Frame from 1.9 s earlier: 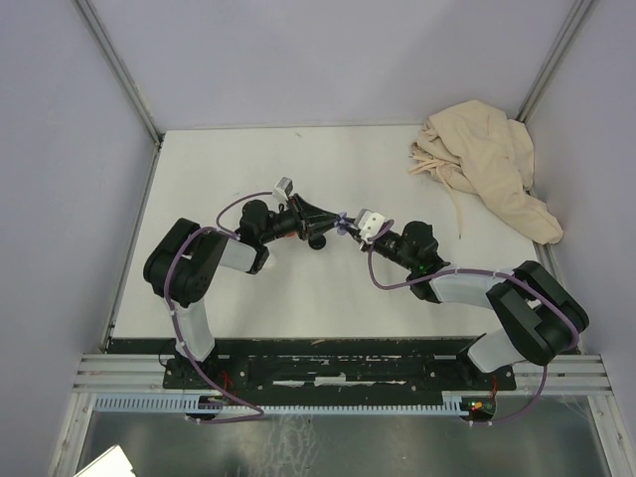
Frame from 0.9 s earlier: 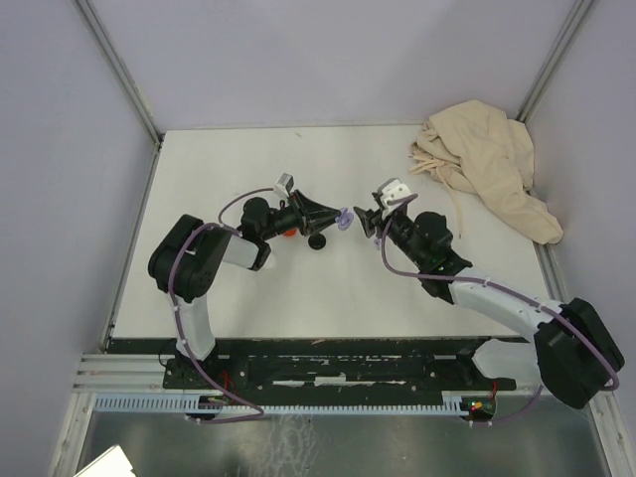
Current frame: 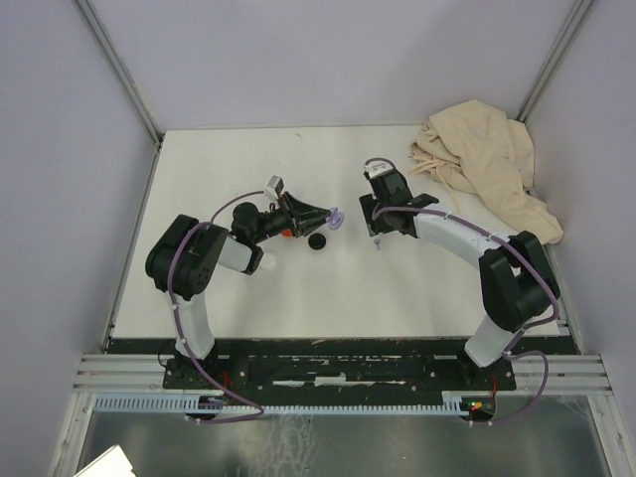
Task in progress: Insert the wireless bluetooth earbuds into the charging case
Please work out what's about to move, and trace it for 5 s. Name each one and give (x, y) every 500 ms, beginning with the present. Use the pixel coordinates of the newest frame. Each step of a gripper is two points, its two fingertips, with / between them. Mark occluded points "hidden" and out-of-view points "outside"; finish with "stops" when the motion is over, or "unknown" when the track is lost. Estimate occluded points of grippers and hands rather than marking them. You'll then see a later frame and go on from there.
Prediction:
purple charging case: (336, 218) (335, 220) (334, 222) (334, 223) (334, 223) (335, 223) (341, 226) (348, 228) (350, 225) stops
purple earbud: (378, 242) (378, 242) (378, 242) (378, 242) hidden hidden hidden hidden (351, 215) stops
robot's left gripper: (331, 217)/(331, 213) (330, 218)/(330, 215) (330, 220)/(330, 217) (330, 220)/(330, 217) (330, 220)/(330, 217) (330, 220)/(330, 217) (336, 225)/(336, 222) (345, 224)/(345, 221) (346, 221)/(346, 218) stops
robot's right gripper: (373, 227)/(392, 221) (370, 235)/(387, 230) (368, 241)/(382, 236) (371, 241)/(381, 238) (374, 241)/(380, 239) (377, 233)/(380, 232) (371, 198)/(374, 196) (352, 207)/(356, 204) (351, 210)/(355, 207) (351, 214)/(354, 211) (350, 216)/(353, 213)

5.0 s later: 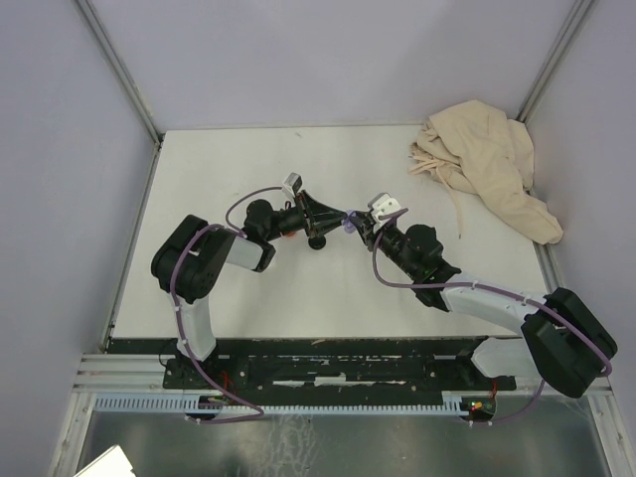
purple charging case: (350, 222) (350, 222) (349, 213) (343, 205) hidden hidden hidden hidden (315, 234) (306, 257) (302, 267)
purple earbud: (351, 216) (351, 217) (350, 209) (343, 201) hidden hidden hidden hidden hidden hidden hidden
robot's left gripper: (347, 218)/(347, 215) (347, 218)/(347, 215) (346, 212)/(345, 209) (335, 200)/(335, 196) (341, 205)/(340, 200) (342, 207)/(341, 202) (341, 208)/(341, 204) (341, 211)/(341, 206) (316, 232)/(317, 227) (299, 256)/(302, 253) (294, 267)/(298, 263)
robot's right gripper: (350, 216)/(353, 213) (351, 218)/(357, 214) (361, 207)/(382, 195) (356, 227)/(378, 215) (335, 224)/(360, 208) (341, 214)/(368, 200) (347, 212)/(373, 197) (362, 211)/(389, 198) (385, 205)/(418, 199) (375, 213)/(407, 205) (375, 217)/(406, 210)

